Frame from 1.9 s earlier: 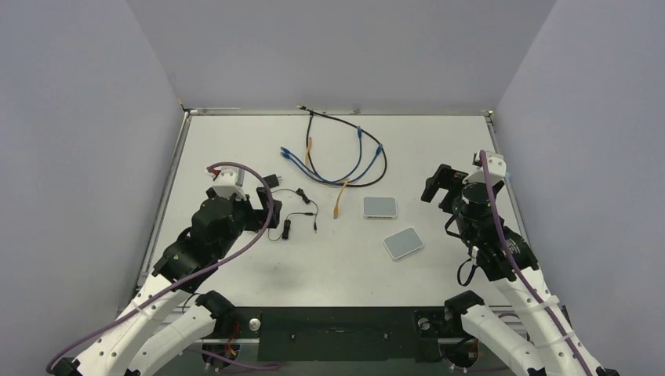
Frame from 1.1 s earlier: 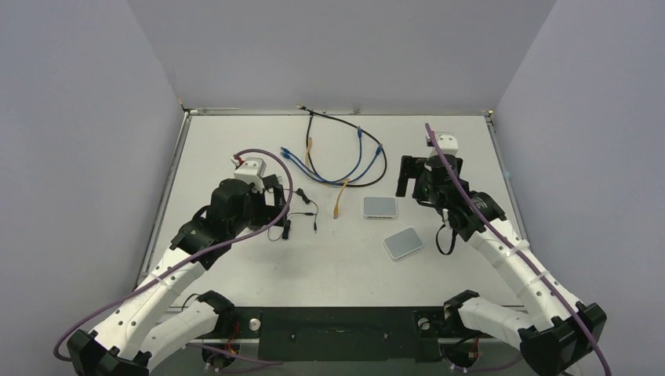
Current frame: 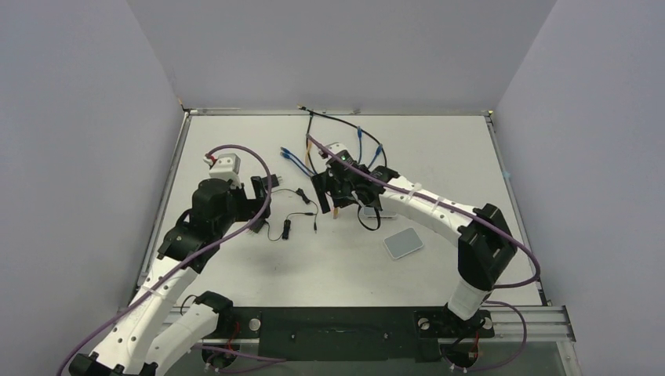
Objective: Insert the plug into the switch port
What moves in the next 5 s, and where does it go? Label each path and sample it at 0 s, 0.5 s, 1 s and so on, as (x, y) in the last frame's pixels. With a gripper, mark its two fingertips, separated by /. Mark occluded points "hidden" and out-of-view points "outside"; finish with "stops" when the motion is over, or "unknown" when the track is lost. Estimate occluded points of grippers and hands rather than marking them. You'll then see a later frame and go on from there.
black power adapter with cable and plug: (272, 225) (272, 225) (272, 225) (272, 225) (272, 225) (270, 226) (271, 226) (293, 239) (323, 260) (349, 286) (346, 295)
robot's left gripper: (236, 198)/(269, 197) (210, 201)/(245, 192) (205, 202)/(240, 192) (203, 202)/(239, 191) (204, 202)/(239, 192) (205, 202)/(240, 193) (202, 203)/(238, 193) (205, 196)/(240, 187) (239, 185)/(272, 190) (283, 204)/(297, 228) (296, 235)/(289, 268)
robot's right gripper: (322, 206)/(347, 195) (289, 217)/(310, 206) (281, 221)/(303, 216) (278, 229)/(297, 227) (283, 226)/(296, 225) (284, 224)/(290, 224) (287, 225)/(291, 224) (293, 208)/(296, 206) (309, 233)/(311, 230) (335, 272)/(334, 267) (343, 295)/(340, 291)

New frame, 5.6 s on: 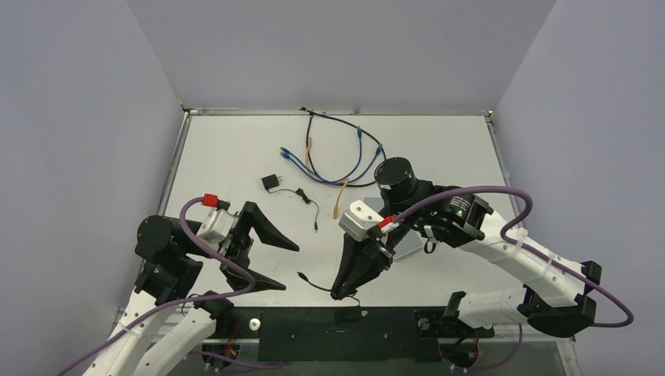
black power adapter with cable and plug: (343, 305) (336, 302) (329, 298) (331, 299) (334, 302) (335, 303) (338, 302) (341, 296) (347, 289) (344, 277) (339, 256)
robot's left gripper: (299, 248)/(287, 283) (301, 254)/(291, 279) (300, 262)/(292, 280) (300, 263)/(292, 281) (298, 265)/(292, 280) (298, 265)/(292, 279) (296, 270)/(295, 274) (300, 265)/(299, 268) (311, 249)/(310, 251) (321, 237)/(321, 239) (328, 227)/(328, 229)
robot's right gripper: (337, 296)/(333, 292) (327, 288)/(322, 284) (323, 285)/(318, 281) (319, 288)/(315, 284) (320, 290)/(316, 286) (327, 291)/(323, 288) (327, 291)/(323, 288) (329, 281)/(325, 278) (333, 276)/(331, 272) (335, 263)/(334, 257) (352, 237)/(354, 226)

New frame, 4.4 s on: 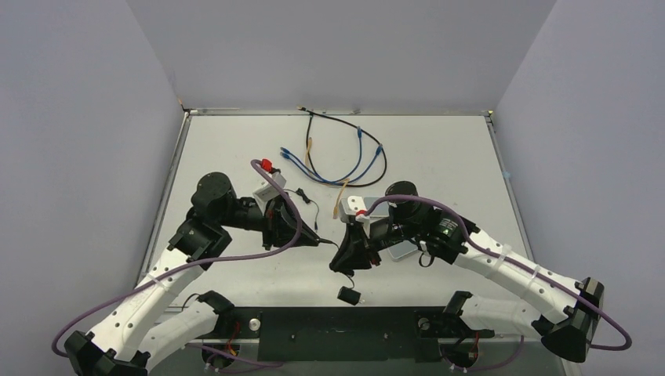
black power adapter with cable and plug: (346, 283) (336, 256) (354, 259) (344, 255) (342, 256) (341, 257) (341, 257) (341, 257) (341, 257) (356, 248) (401, 220)
robot's left gripper: (319, 239)/(319, 240) (326, 231)/(326, 232) (333, 220)/(333, 221) (332, 226)/(333, 226) (329, 230)/(330, 230) (328, 231)/(329, 231) (328, 231)/(328, 232) (328, 231)/(328, 232) (326, 231)/(328, 233) (311, 214)/(315, 218) (311, 210)/(315, 213)
robot's right gripper: (333, 268)/(332, 263) (348, 243)/(349, 231) (361, 223)/(366, 212) (354, 235)/(356, 218) (343, 234)/(342, 222) (337, 233)/(336, 224) (334, 234)/(334, 226) (333, 233)/(333, 227) (333, 231)/(333, 227) (352, 211)/(352, 207) (411, 163)/(413, 161)

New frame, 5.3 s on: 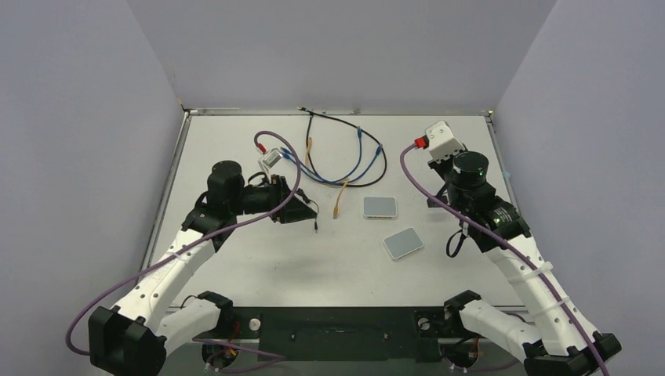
black power adapter with cable and plug: (439, 196) (451, 225) (446, 236) (443, 242) (435, 245) (429, 245) (429, 254) (423, 265) (406, 269) (389, 266) (393, 261)
small grey and white network switch: (403, 243) (403, 243) (403, 243) (402, 244) (393, 255) (387, 258) (386, 259) (380, 258) (360, 254) (325, 245) (325, 245)
robot's left gripper: (312, 210)/(316, 213) (313, 217)/(317, 218) (313, 219)/(318, 219) (312, 222)/(318, 221) (310, 221)/(316, 221) (309, 229)/(315, 228) (322, 246)/(328, 246) (324, 245)/(331, 245) (312, 236)/(319, 234) (300, 235)/(307, 233) (297, 248)/(305, 245)
robot's right gripper: (458, 154)/(461, 152) (457, 192)/(460, 191) (434, 216)/(436, 215) (418, 230)/(420, 228) (393, 235)/(395, 234) (388, 223)/(390, 222) (402, 240)/(405, 240) (404, 259)/(407, 259) (371, 262)/(374, 262) (345, 254)/(348, 253) (359, 231)/(362, 230)

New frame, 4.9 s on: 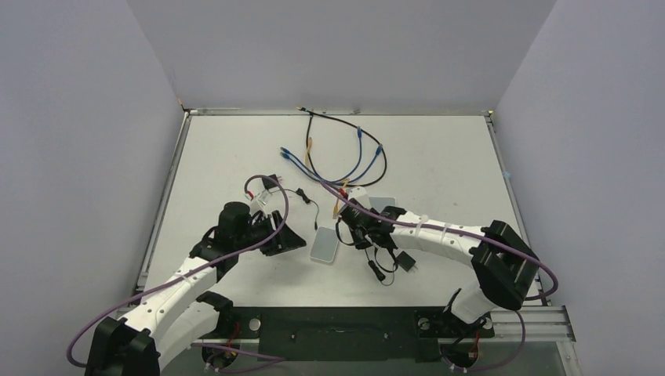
black power adapter with cable and plug: (393, 264) (390, 257) (385, 255) (382, 254) (378, 253) (381, 256) (387, 262) (382, 267) stops
small grey and white network switch: (325, 245) (325, 245) (324, 245) (324, 245) (323, 245) (325, 251) (321, 253) stops
robot's left gripper: (297, 244)/(305, 241) (307, 265)/(314, 263) (314, 271)/(317, 270) (317, 271)/(318, 270) (316, 268)/(317, 268) (311, 265)/(313, 265) (301, 255)/(302, 255) (299, 254)/(301, 254) (303, 246)/(304, 245) (301, 248)/(302, 248) (298, 249)/(299, 249)
robot's right gripper: (361, 240)/(363, 239) (345, 228)/(347, 227) (336, 229)/(338, 228) (334, 224)/(336, 223) (330, 226)/(332, 225) (335, 234)/(337, 232) (340, 249)/(343, 248) (340, 261)/(343, 260) (351, 271)/(354, 269) (349, 264)/(351, 262) (345, 266)/(347, 264)

